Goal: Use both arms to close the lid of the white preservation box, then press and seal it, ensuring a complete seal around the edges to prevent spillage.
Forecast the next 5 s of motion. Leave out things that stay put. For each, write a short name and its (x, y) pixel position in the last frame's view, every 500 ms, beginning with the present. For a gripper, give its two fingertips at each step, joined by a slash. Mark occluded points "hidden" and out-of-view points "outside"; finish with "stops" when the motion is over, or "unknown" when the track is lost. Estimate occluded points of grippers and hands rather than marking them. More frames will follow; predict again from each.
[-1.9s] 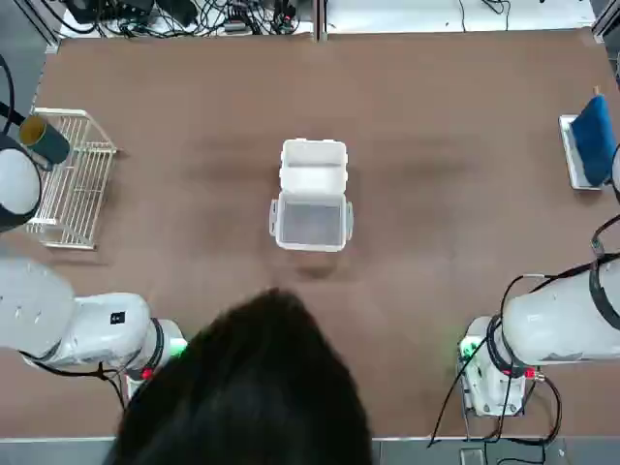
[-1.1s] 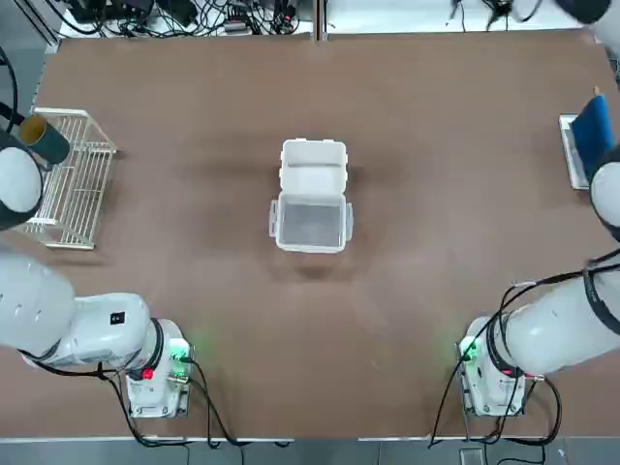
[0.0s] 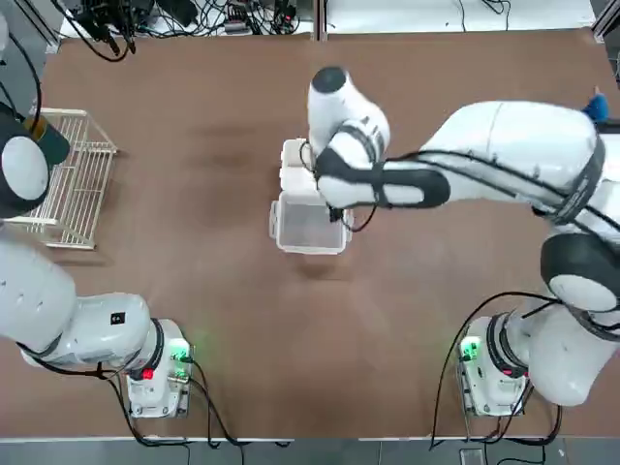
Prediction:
translucent white box lid: (311, 224) (311, 224) (311, 224) (311, 223) (311, 222) (311, 210) (311, 196) (311, 182) (313, 161) (313, 155) (313, 155)
left gripper: (118, 54)/(134, 52) (129, 64)/(133, 63) (143, 70)/(146, 69) (144, 70)/(147, 69) (144, 70)/(147, 69) (148, 69)/(152, 68) (154, 70)/(157, 69) (159, 71)/(163, 70) (160, 71)/(164, 70) (172, 74)/(176, 73) (189, 83)/(193, 82)
right gripper: (319, 219)/(332, 223) (316, 254)/(322, 256) (315, 262)/(319, 262) (315, 256)/(319, 256) (315, 251)/(319, 251) (312, 229)/(317, 229) (311, 205)/(315, 205) (309, 181)/(314, 181) (312, 150)/(316, 150) (313, 134)/(317, 134) (313, 131)/(317, 131)

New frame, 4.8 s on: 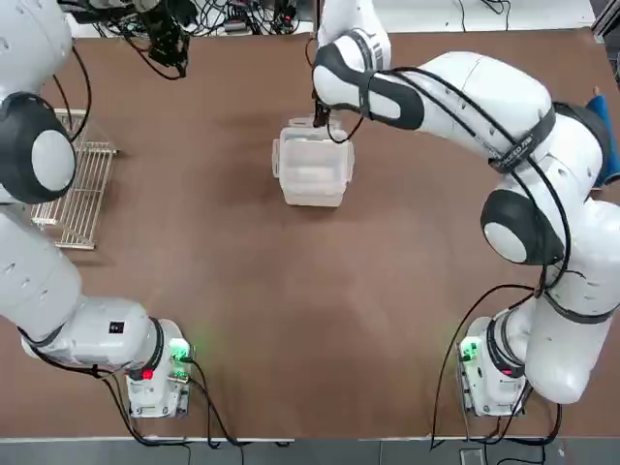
left gripper: (181, 77)/(185, 76) (200, 92)/(204, 91) (219, 107)/(223, 106) (236, 122)/(240, 121) (251, 136)/(255, 135) (266, 150)/(270, 149) (273, 156)/(277, 155) (277, 160)/(281, 158) (277, 160)/(281, 158) (276, 164)/(280, 162) (275, 170)/(279, 168)
right gripper: (314, 127)/(318, 127) (312, 137)/(316, 137) (311, 148)/(314, 148) stops

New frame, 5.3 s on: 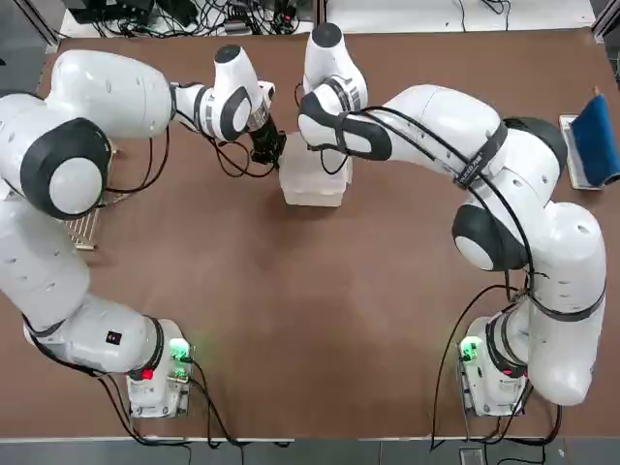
left gripper: (276, 170)/(280, 168) (277, 170)/(281, 168) (277, 169)/(281, 167) (268, 170)/(272, 168) (259, 144)/(263, 142) (280, 123)/(284, 122) (316, 137)/(320, 136) (330, 149)/(334, 148) stops
right gripper: (311, 150)/(315, 150) (311, 150)/(315, 150) (311, 150)/(315, 150) (312, 144)/(316, 144) (327, 128)/(331, 129) (370, 129)/(373, 130) (373, 155)/(377, 157) (363, 162)/(367, 165) (356, 164)/(359, 167) (352, 167)/(355, 170) (349, 169)/(352, 172)

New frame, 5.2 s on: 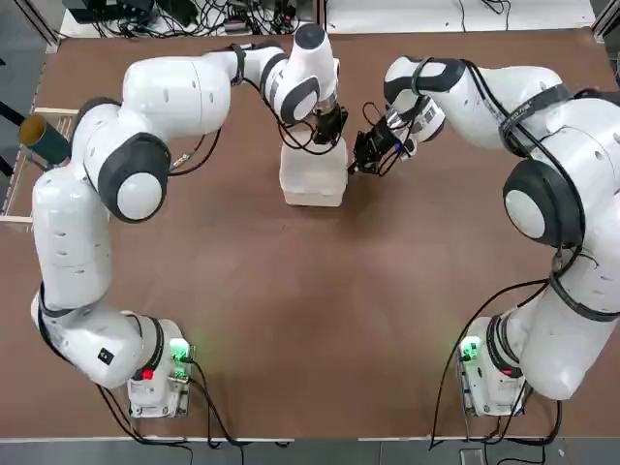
left gripper: (332, 147)/(336, 146) (332, 147)/(336, 146) (328, 144)/(332, 143) (311, 141)/(315, 140) (296, 141)/(300, 140) (291, 143)/(294, 142) stops
right gripper: (348, 171)/(351, 173) (347, 172)/(350, 175) (347, 172)/(350, 175) (366, 129)/(369, 132) (361, 94)/(364, 97) (334, 108)/(337, 110) (325, 118)/(328, 120) (319, 127)/(322, 128) (315, 134)/(318, 135) stops

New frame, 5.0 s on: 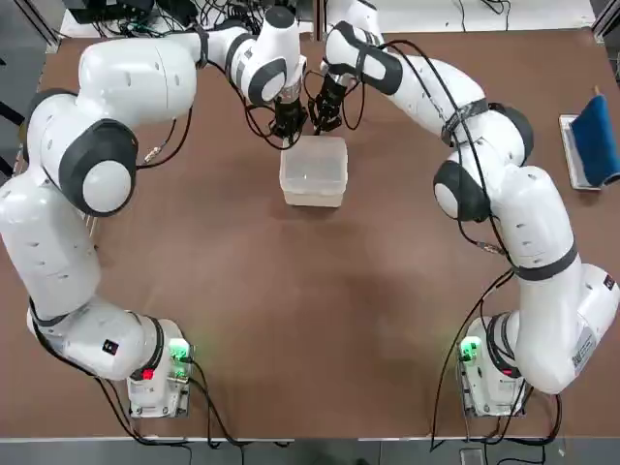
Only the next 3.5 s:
left gripper: (290, 146)/(294, 145) (290, 146)/(294, 145) (290, 147)/(294, 146) (257, 107)/(266, 104) (225, 67)/(239, 62) outside outside outside
right gripper: (314, 135)/(317, 136) (314, 136)/(317, 137) (314, 136)/(317, 137) outside outside outside outside (525, 5)/(564, 5)

